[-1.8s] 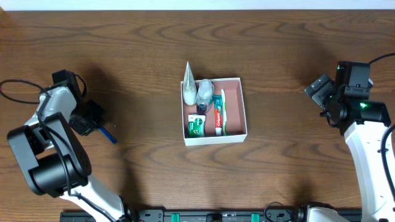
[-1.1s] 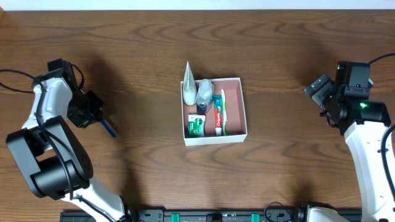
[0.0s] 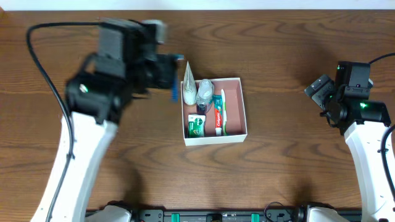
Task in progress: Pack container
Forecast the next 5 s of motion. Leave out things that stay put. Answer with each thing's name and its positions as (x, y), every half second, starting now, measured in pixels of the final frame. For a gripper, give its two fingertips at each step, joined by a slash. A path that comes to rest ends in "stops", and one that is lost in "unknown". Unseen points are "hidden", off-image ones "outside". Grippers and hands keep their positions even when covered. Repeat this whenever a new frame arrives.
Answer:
blue disposable razor: (175, 78) hidden hidden (233, 114) (232, 111) stops
robot's left gripper: (183, 55)/(183, 56) (237, 75)/(238, 75) (240, 89)/(240, 89) (242, 100)/(243, 100) (239, 99)/(249, 98) (235, 95)/(248, 96) (158, 90)/(201, 95) (100, 130)/(145, 139) (90, 124)/(127, 112) (83, 127)/(104, 107) (79, 133)/(97, 116)

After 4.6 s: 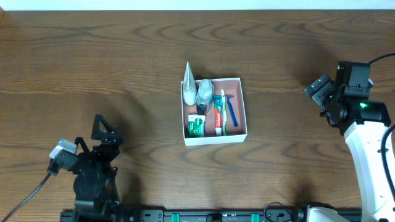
robot's left gripper: (81, 129)/(102, 110) (80, 132)/(98, 115) (85, 134)/(102, 117) (85, 134)/(102, 117) (85, 134)/(102, 117) (82, 134)/(106, 117) (91, 128)/(123, 119) (112, 117)/(146, 121) (117, 122)/(149, 127) (116, 120)/(149, 125) (113, 119)/(147, 124)

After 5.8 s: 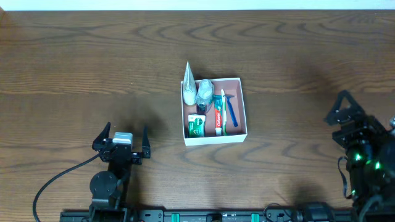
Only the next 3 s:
robot's right gripper: (342, 90)/(366, 113) (306, 104)/(345, 104) (292, 119)/(329, 116) (287, 125)/(321, 122) stops

